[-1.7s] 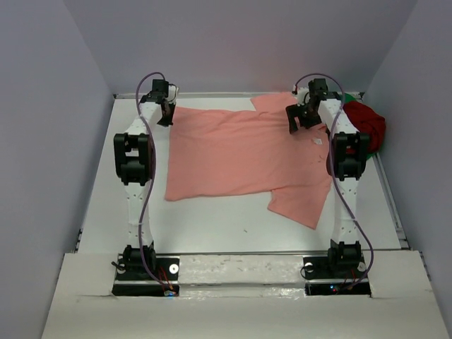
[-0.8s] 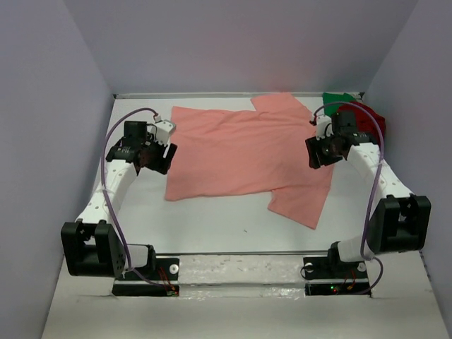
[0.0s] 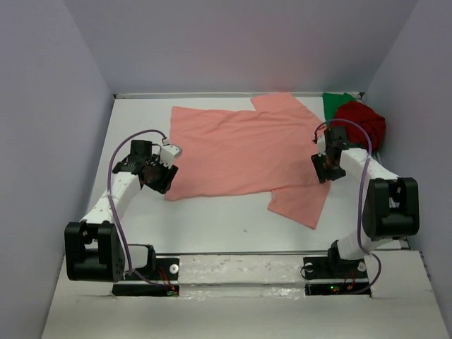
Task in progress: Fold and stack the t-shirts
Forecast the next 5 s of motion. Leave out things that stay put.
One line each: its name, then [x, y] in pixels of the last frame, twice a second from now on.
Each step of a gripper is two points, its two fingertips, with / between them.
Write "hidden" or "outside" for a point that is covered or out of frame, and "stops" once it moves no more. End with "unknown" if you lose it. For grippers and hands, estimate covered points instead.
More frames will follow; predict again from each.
robot's left gripper: [160, 181]/[170, 188] [160, 179]/[170, 186] [161, 180]/[168, 185] [161, 190]/[168, 197] [163, 198]/[170, 205] [166, 197]/[171, 202] [171, 200]/[171, 200] [166, 184]/[166, 184] [163, 182]/[163, 182] [159, 179]/[159, 179] [159, 175]/[159, 175]
robot's right gripper: [324, 182]/[334, 179] [327, 187]/[336, 184] [327, 186]/[327, 186] [327, 186]/[327, 186] [326, 186]/[326, 186] [326, 186]/[326, 186] [326, 186]/[326, 186] [324, 190]/[324, 190] [327, 180]/[327, 180] [330, 179]/[330, 179] [330, 167]/[330, 167]

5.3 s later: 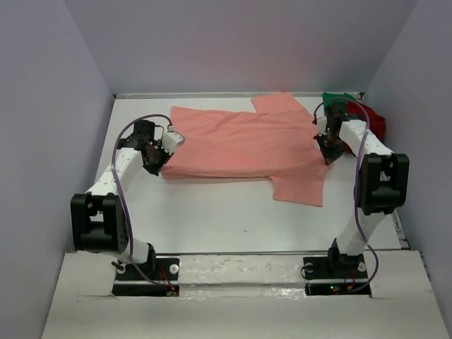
robot's left gripper: [159, 170]/[159, 170] [162, 167]/[162, 167] [164, 166]/[164, 166] [167, 165]/[167, 165] [152, 160]/[163, 168] [122, 132]/[144, 143] [121, 163]/[144, 172] stops
robot's right gripper: [330, 163]/[330, 163] [328, 155]/[328, 155] [325, 155]/[325, 155] [326, 156]/[326, 156] [320, 158]/[334, 153] [326, 130]/[342, 122] [321, 184]/[328, 173] [305, 192]/[309, 180] [301, 196]/[304, 185] [299, 190]/[299, 187] [301, 187]/[301, 187]

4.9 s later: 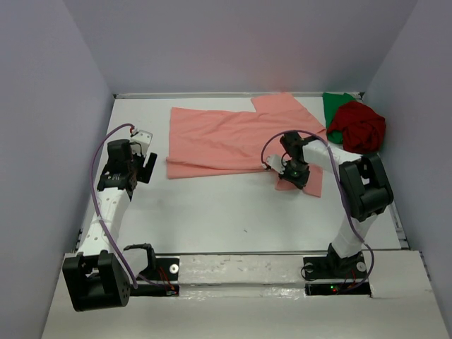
robot's left gripper: [119, 163]/[143, 170] [120, 164]/[144, 171] [120, 163]/[144, 171] [121, 164]/[144, 172] [122, 165]/[145, 173] [123, 166]/[146, 174] [125, 162]/[148, 170] [158, 164]/[158, 164] [175, 163]/[175, 163] [181, 167]/[181, 167] [177, 164]/[177, 164]
robot's right gripper: [300, 188]/[300, 188] [302, 166]/[302, 166] [299, 155]/[299, 155] [295, 136]/[295, 136] [299, 125]/[299, 125] [297, 128]/[299, 123] [294, 114]/[304, 99] [329, 122]/[329, 122] [325, 151]/[325, 151] [324, 154]/[324, 154] [321, 159]/[321, 159]

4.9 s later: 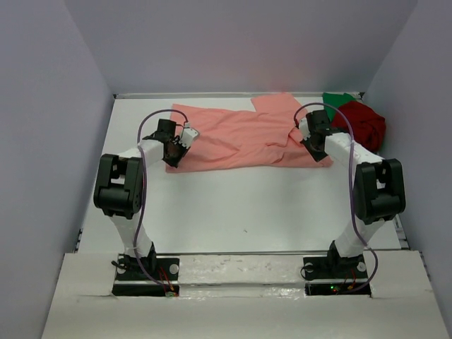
pink t-shirt: [249, 135] [246, 138] [246, 138] [246, 138] [246, 138] [247, 139] [250, 144] stops
robot's left gripper: [177, 163]/[177, 163] [172, 176]/[172, 176] [168, 179]/[168, 179] [173, 171]/[173, 171] [177, 173]/[177, 173] [175, 169]/[175, 169] [167, 182]/[167, 182] [160, 194]/[160, 194] [161, 167]/[162, 168] [166, 165]/[175, 172] [173, 166]/[181, 174]
robot's right gripper: [323, 156]/[323, 156] [315, 163]/[316, 162] [314, 164]/[314, 164] [318, 162]/[318, 162] [322, 163]/[322, 163] [324, 163]/[324, 163] [328, 167]/[328, 167] [329, 173]/[329, 173] [320, 151]/[333, 143] [316, 164]/[324, 160] [314, 161]/[322, 157]

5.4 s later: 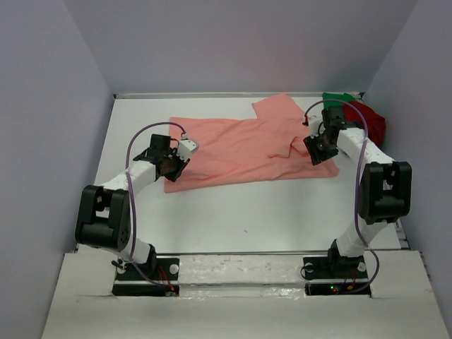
robot's left gripper: [177, 172]/[181, 174] [179, 177]/[180, 178] [177, 176]/[177, 177] [176, 178]/[176, 178] [176, 178]/[176, 178] [176, 179]/[176, 179] [176, 179]/[176, 179] [176, 179]/[176, 179] [176, 181]/[176, 181] [177, 178]/[177, 178] [176, 177]/[176, 177]
robot's right gripper: [314, 164]/[321, 160] [320, 161]/[327, 158] [319, 163]/[325, 160] [322, 163]/[322, 163] [321, 164]/[327, 161] [325, 162]/[331, 159] [325, 165]/[328, 163] [327, 165]/[327, 165] [331, 160]/[331, 160] [332, 162]/[332, 162] [335, 166]/[335, 166]

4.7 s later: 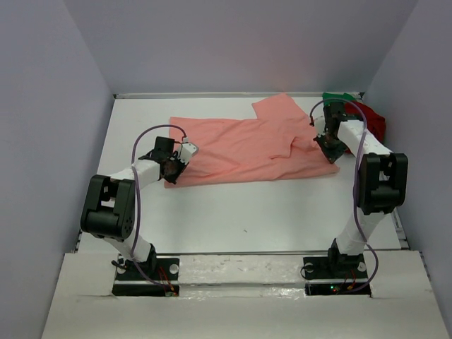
robot's left gripper: [176, 177]/[176, 177] [176, 177]/[176, 177] [176, 177]/[176, 177] [176, 177]/[176, 177] [175, 179]/[175, 179] [173, 163]/[173, 163] [175, 161]/[175, 161] [164, 164]/[164, 164] [158, 165]/[158, 165] stops
robot's right gripper: [334, 162]/[334, 162] [336, 170]/[336, 170] [337, 179]/[337, 179] [338, 188]/[338, 188] [334, 182]/[346, 173] [339, 153]/[339, 153] [315, 157]/[315, 157] [300, 169]/[300, 169] [291, 165]/[291, 165] [278, 152]/[278, 152] [294, 133]/[296, 130]

